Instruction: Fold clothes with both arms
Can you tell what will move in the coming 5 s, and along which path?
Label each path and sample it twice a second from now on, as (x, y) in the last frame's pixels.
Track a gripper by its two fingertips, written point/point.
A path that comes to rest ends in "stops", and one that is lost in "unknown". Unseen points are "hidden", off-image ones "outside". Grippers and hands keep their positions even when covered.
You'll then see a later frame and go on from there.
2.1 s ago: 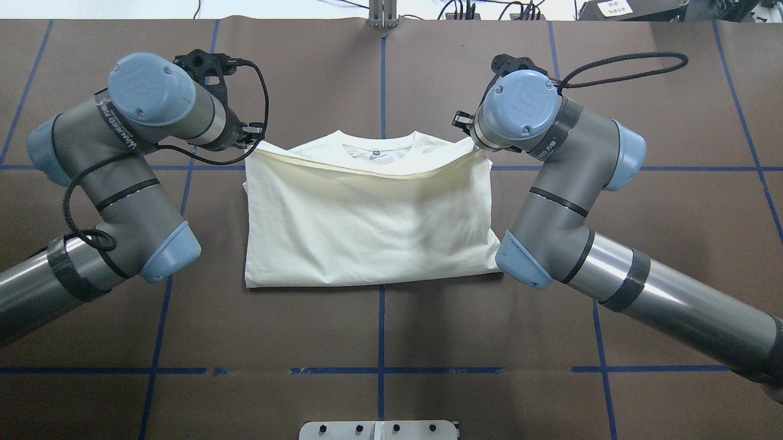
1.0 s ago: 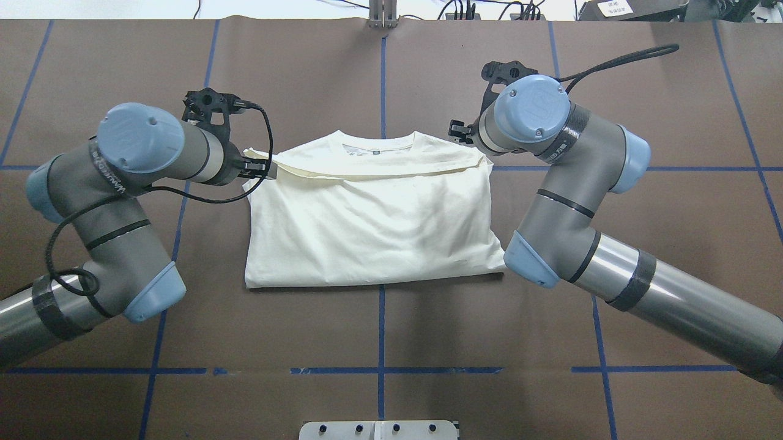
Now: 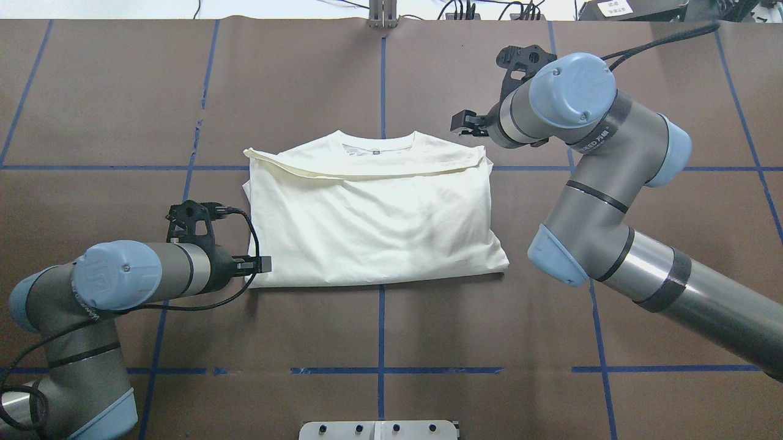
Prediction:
cream T-shirt: (372, 215) (372, 215) (368, 212) (356, 206) (324, 186) (305, 163) (299, 157) (294, 152) (294, 152) (294, 152) (309, 160)
robot's left gripper: (237, 264)/(268, 263) (247, 281)/(272, 279) (256, 281)/(260, 281) (226, 230)/(227, 230) (204, 131)/(205, 131) (219, 79)/(220, 80) (192, 61)/(213, 65) (167, 65)/(208, 75) (167, 68)/(207, 77) stops
robot's right gripper: (463, 134)/(508, 141) (464, 134)/(509, 142) (463, 134)/(509, 142) (463, 135)/(509, 142) (463, 134)/(509, 142) (459, 132)/(505, 140) (425, 141)/(470, 151) (380, 152)/(412, 161) (366, 166)/(390, 173) (366, 168)/(386, 174) (381, 172)/(382, 172)

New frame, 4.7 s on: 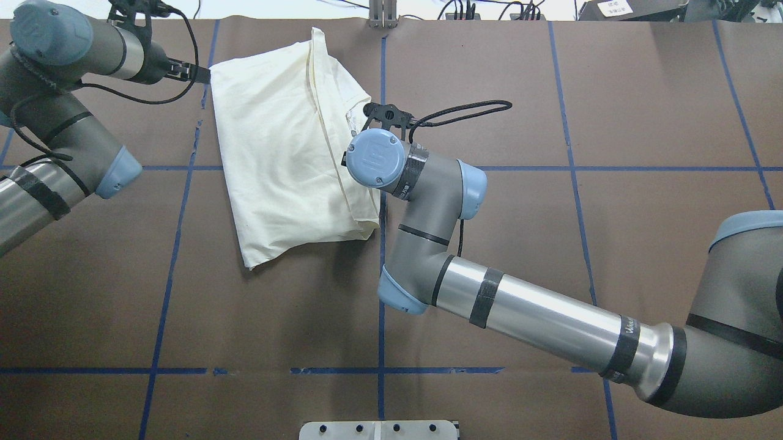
cream T-shirt: (294, 152) (321, 167) (363, 195) (386, 211) (387, 212) (389, 212) (389, 213) (389, 213) (390, 213) (395, 216) (400, 219)
robot's left gripper: (169, 71)/(209, 80) (172, 74)/(211, 83) (174, 77)/(214, 85) (179, 74)/(218, 83) (164, 91)/(207, 99) (152, 101)/(197, 109) (153, 104)/(197, 113) (154, 106)/(199, 114) (157, 108)/(201, 117) (162, 112)/(206, 121) (165, 116)/(209, 125)
robot's right gripper: (374, 170)/(377, 171) (400, 181)/(402, 182) (451, 233)/(452, 233) (462, 256)/(473, 257) (439, 262)/(484, 259) (425, 299)/(466, 285) (429, 312)/(454, 299) (434, 313)/(451, 303) (442, 304)/(443, 303) (465, 291)/(466, 290) (494, 304)/(495, 304)

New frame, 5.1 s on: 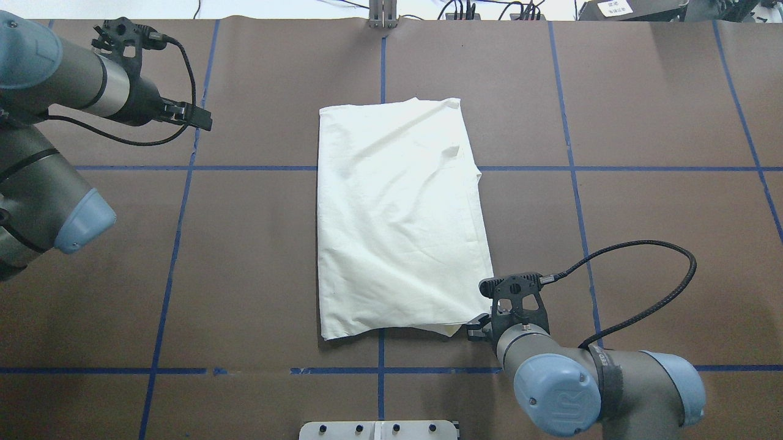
robot's left gripper: (166, 117)/(210, 126) (174, 121)/(218, 128) (244, 193)/(289, 187) (300, 291)/(335, 277) (304, 338)/(337, 326) (313, 347)/(343, 337) (317, 337)/(346, 326) (315, 335)/(344, 325) (319, 334)/(344, 325) (333, 331)/(341, 328) (338, 329)/(339, 329)
robot's right gripper: (494, 311)/(495, 310) (467, 304)/(496, 301) (441, 272)/(488, 274) (443, 256)/(487, 267) (446, 253)/(490, 264) (448, 253)/(492, 265) (449, 251)/(493, 263) (450, 251)/(493, 263) (450, 251)/(493, 263) (451, 251)/(493, 264) (448, 266)/(483, 288)

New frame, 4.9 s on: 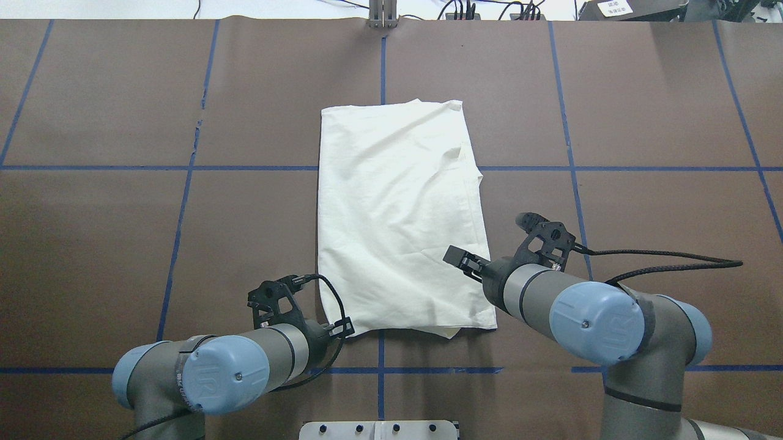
cream T-shirt: (401, 220) (401, 220) (401, 220) (401, 220) (401, 220) (401, 220) (400, 223) (401, 255) (400, 251) (399, 241) (400, 235)
robot's left gripper: (338, 330)/(339, 329) (339, 328)/(341, 328) (340, 326)/(341, 326) (340, 325)/(341, 325) (340, 325)/(341, 325) (340, 325)/(341, 325) (342, 322)/(343, 322) (322, 327)/(324, 326) (317, 307)/(318, 307) (321, 233)/(322, 233) (332, 192)/(333, 191)
robot's right gripper: (450, 257)/(488, 278) (440, 292)/(470, 319) (444, 311)/(473, 338) (445, 311)/(474, 338) (435, 304)/(462, 330) (444, 310)/(451, 317) (446, 308)/(447, 309) (462, 330)/(463, 331) (457, 307)/(458, 308) (447, 251)/(448, 252) (452, 216)/(453, 216)

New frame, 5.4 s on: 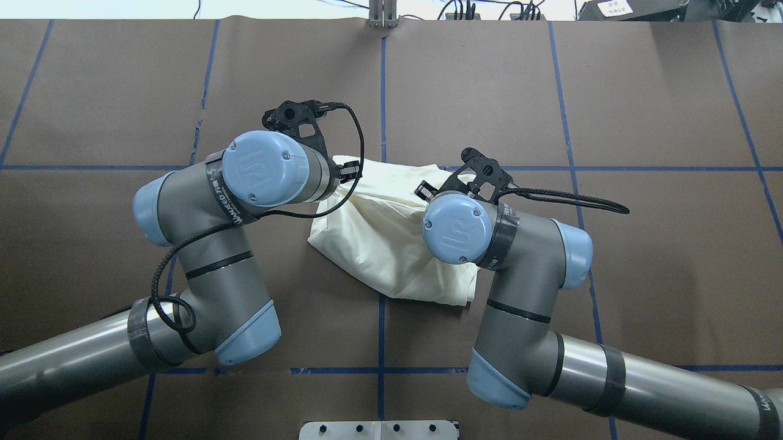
robot's left gripper: (334, 180)/(336, 179) (337, 181)/(338, 181) (326, 180)/(347, 179) (286, 173)/(333, 175) (283, 173)/(330, 175) (284, 174)/(330, 176) (284, 174)/(331, 176) (290, 173)/(332, 184) (307, 189)/(332, 219) (314, 202)/(331, 238) (333, 210)/(350, 246)
robot's right gripper: (444, 203)/(445, 203) (444, 201)/(445, 202) (429, 185)/(458, 200) (399, 209)/(445, 220) (397, 236)/(442, 236) (423, 207)/(467, 208) (462, 162)/(505, 165) (459, 135)/(503, 139) (461, 128)/(506, 132) stops

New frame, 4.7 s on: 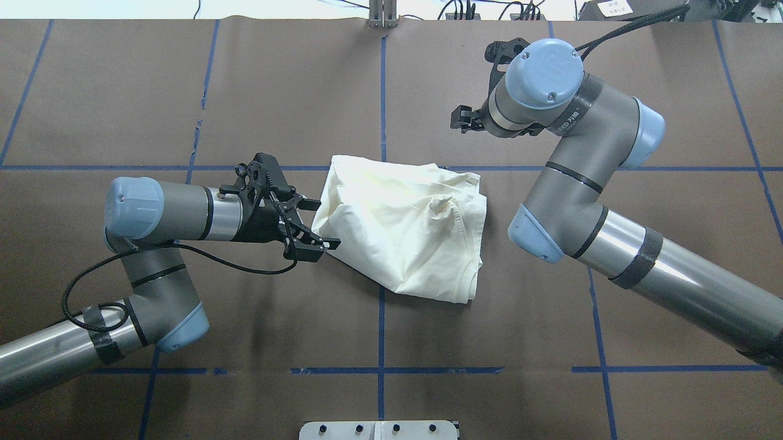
robot's left gripper: (322, 207)/(339, 243) (336, 211)/(353, 246) (341, 211)/(359, 246) (333, 219)/(349, 254) (337, 241)/(351, 277) (338, 257)/(352, 294) (327, 266)/(339, 303) (333, 258)/(352, 282) (347, 240)/(373, 243) (350, 260)/(377, 260) (342, 265)/(369, 264)

